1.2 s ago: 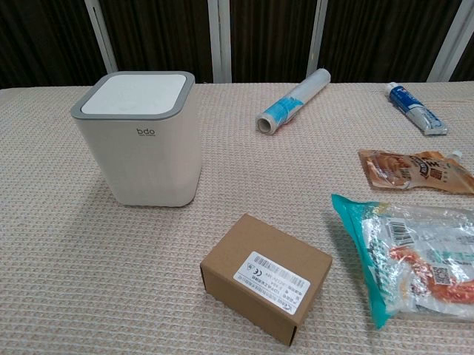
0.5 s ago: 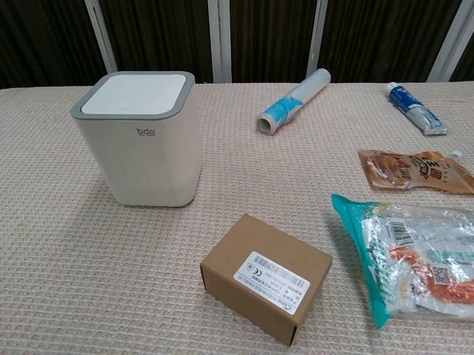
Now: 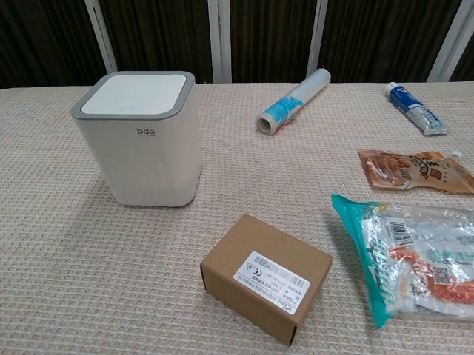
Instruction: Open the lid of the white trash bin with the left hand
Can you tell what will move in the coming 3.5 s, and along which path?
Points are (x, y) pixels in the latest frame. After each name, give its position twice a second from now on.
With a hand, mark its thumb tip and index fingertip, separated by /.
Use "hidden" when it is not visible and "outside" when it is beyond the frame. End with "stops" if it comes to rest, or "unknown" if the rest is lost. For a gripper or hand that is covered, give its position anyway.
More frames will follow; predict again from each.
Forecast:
white trash bin lid: (135, 94) (135, 94) (135, 94) (136, 94) (137, 93) (140, 75) (143, 52) (143, 52)
left hand: outside outside (53, 77)/(96, 67) (89, 111)/(125, 102) (93, 115)/(128, 102) outside outside outside

